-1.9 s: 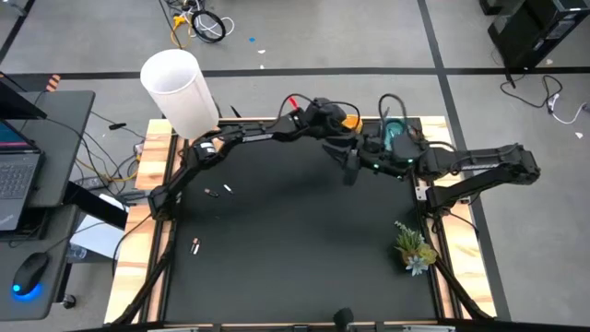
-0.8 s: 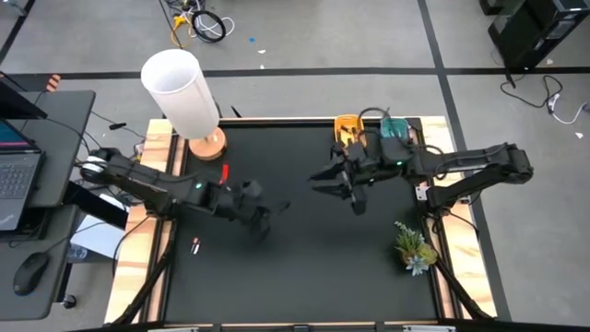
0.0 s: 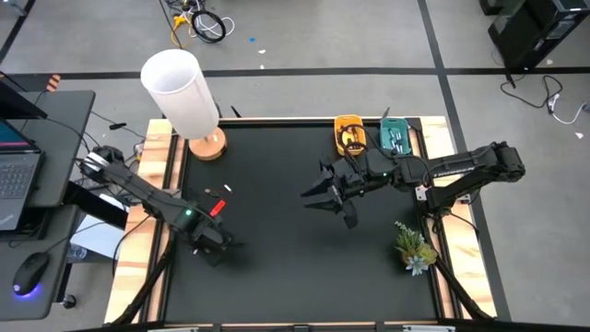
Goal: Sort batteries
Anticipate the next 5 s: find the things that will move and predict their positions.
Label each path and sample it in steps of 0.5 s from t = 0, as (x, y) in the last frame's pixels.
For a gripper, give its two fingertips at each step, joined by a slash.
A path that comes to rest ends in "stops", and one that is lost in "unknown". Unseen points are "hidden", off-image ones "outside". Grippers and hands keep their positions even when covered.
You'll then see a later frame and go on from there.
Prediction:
left gripper: (224, 237)/(211, 250) (215, 240)/(202, 251) (209, 241)/(197, 252) (207, 243)/(195, 252) (204, 243)/(193, 252) (202, 244)/(192, 252) (198, 246)/(193, 250) (199, 246)/(195, 250) (212, 231)/(209, 234) (208, 192)/(206, 197) (209, 185)/(206, 198)
right gripper: (300, 196)/(303, 206) (300, 200)/(304, 211) (301, 201)/(304, 212) (301, 200)/(304, 211) (300, 199)/(304, 209) (300, 196)/(303, 207) (299, 194)/(303, 204) (302, 190)/(305, 200) (300, 182)/(301, 191) (286, 180)/(287, 191) (289, 184)/(289, 195)

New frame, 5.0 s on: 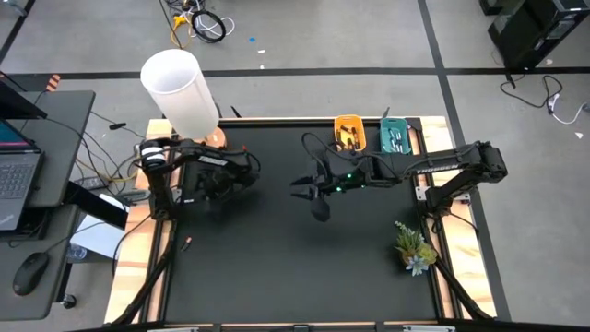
left gripper: (209, 185)/(206, 198) (210, 185)/(206, 199) (211, 185)/(205, 200) (212, 185)/(205, 200) (211, 191)/(203, 205) (206, 209)/(194, 221) (196, 237)/(181, 246) (193, 240)/(179, 249) (193, 241)/(180, 249) (191, 242)/(182, 249) (191, 243)/(185, 248)

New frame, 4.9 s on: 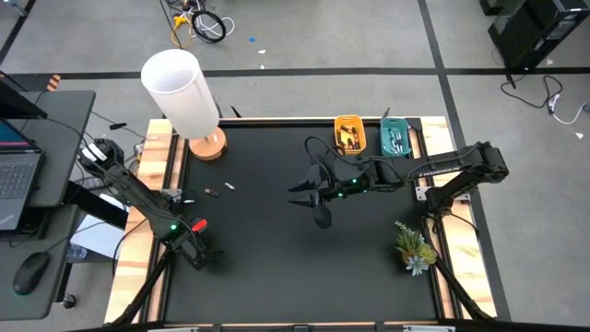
black and copper battery: hidden hidden (219, 234) (242, 222) (261, 208) (267, 198) (268, 196) (271, 188) hidden hidden (348, 139)
left gripper: (190, 243)/(183, 248) (197, 241)/(194, 245) (218, 232)/(221, 237) (241, 221)/(244, 226) (259, 208)/(262, 212) (265, 198)/(268, 203) (264, 196)/(269, 203) (266, 195)/(273, 203) (264, 198)/(270, 206) (253, 197)/(256, 209) (233, 185)/(232, 199)
right gripper: (287, 190)/(287, 201) (287, 190)/(287, 201) (284, 194)/(285, 205) (272, 205)/(274, 217) (264, 196)/(265, 210) (263, 191)/(263, 202) (265, 193)/(265, 198) (269, 185)/(270, 191) (303, 137)/(303, 142) (336, 129)/(337, 134) (339, 126)/(338, 136)

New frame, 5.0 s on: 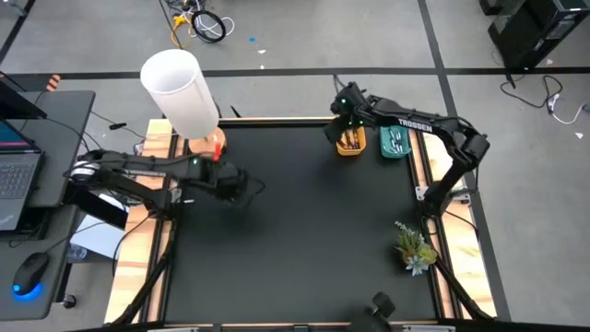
black and copper battery: hidden hidden (211, 193) (211, 193) (211, 193) (211, 194) (211, 195) hidden (289, 159) (301, 153) (303, 152)
left gripper: (233, 185)/(232, 199) (223, 183)/(222, 197) (214, 181)/(212, 195) (213, 184)/(210, 198) (213, 186)/(209, 199) (213, 190)/(210, 198) (217, 187)/(215, 192) (245, 171)/(244, 177) (287, 156)/(288, 161) (298, 151)/(299, 157) (300, 149)/(301, 157)
right gripper: (339, 126)/(338, 136) (317, 149)/(316, 158) (298, 167)/(297, 176) (296, 168)/(295, 176) (296, 168)/(295, 176) (296, 168)/(295, 176) (297, 165)/(296, 172) (300, 166)/(299, 174) (301, 167)/(300, 177) (302, 154)/(299, 166) (302, 150)/(300, 158)

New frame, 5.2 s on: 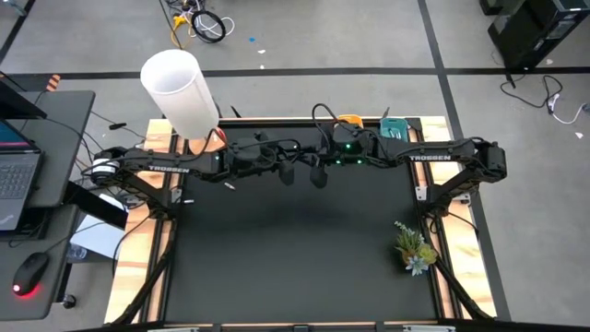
black and copper battery: (303, 152) hidden hidden hidden hidden hidden (348, 134) (348, 134) (348, 134) (348, 134) hidden
left gripper: (300, 148)/(301, 158) (294, 150)/(295, 162) (284, 158)/(283, 171) (266, 169)/(263, 183) (249, 172)/(245, 185) (237, 176)/(234, 190) (230, 180)/(226, 193) (231, 181)/(226, 193) (232, 182)/(227, 192) (234, 184)/(231, 190) (244, 183)/(241, 188)
right gripper: (302, 149)/(301, 155) (310, 138)/(310, 143) (332, 129)/(331, 134) (344, 130)/(342, 138) (332, 135)/(329, 144) (313, 160)/(312, 169) (303, 176)/(302, 185) (303, 178)/(302, 187) (303, 178)/(302, 187) (306, 175)/(304, 185) (312, 163)/(310, 172)

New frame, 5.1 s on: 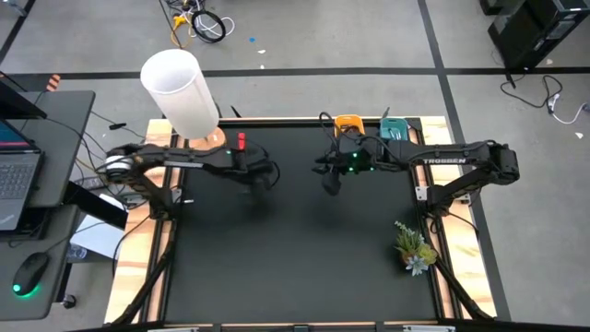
left gripper: (246, 183)/(243, 188) (250, 187)/(246, 194) (247, 187)/(244, 199) (247, 189)/(239, 201) (248, 194)/(238, 202) (247, 194)/(238, 201) (246, 194)/(239, 200) (245, 195)/(238, 202) (247, 190)/(241, 200) stops
right gripper: (313, 160)/(311, 170) (314, 163)/(312, 172) (312, 162)/(309, 172) (309, 166)/(307, 174) (308, 170)/(306, 179) (309, 172)/(308, 181) (311, 172)/(310, 180) (312, 172)/(311, 181) (310, 173)/(309, 182) (307, 174)/(305, 183) (309, 180)/(308, 188)

